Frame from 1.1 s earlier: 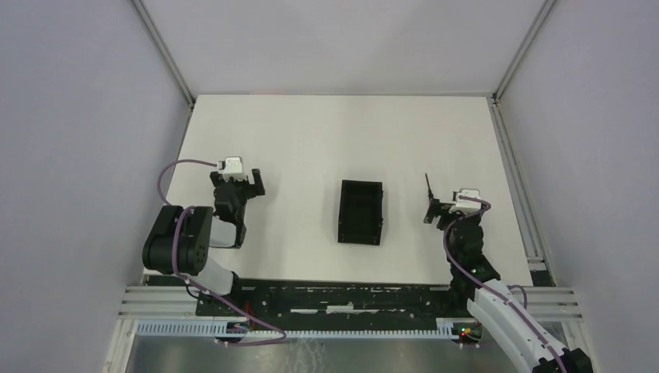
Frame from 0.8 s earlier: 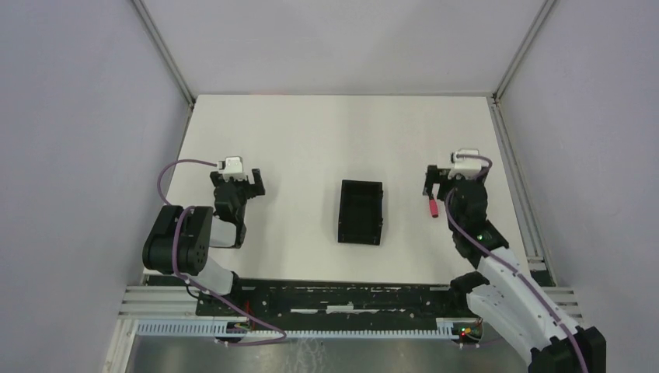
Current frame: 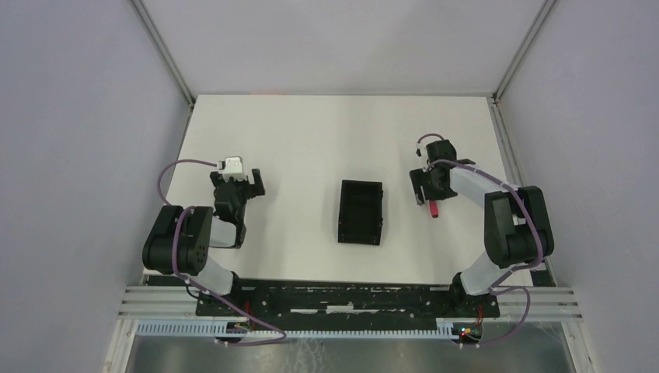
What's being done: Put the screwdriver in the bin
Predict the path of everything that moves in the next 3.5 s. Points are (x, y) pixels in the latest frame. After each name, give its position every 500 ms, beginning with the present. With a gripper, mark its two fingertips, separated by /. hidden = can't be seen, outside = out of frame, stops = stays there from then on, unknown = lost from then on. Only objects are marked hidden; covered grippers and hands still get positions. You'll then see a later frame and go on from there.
red-handled screwdriver: (431, 198) (431, 196) (414, 168) (369, 209) (362, 216) stops
robot's right gripper: (421, 202)/(441, 197) (431, 195)/(431, 195) (412, 167)/(412, 167) (360, 203)/(360, 203) (362, 213)/(364, 212) (352, 204)/(364, 198) (384, 168)/(415, 158) (423, 205)/(453, 202)

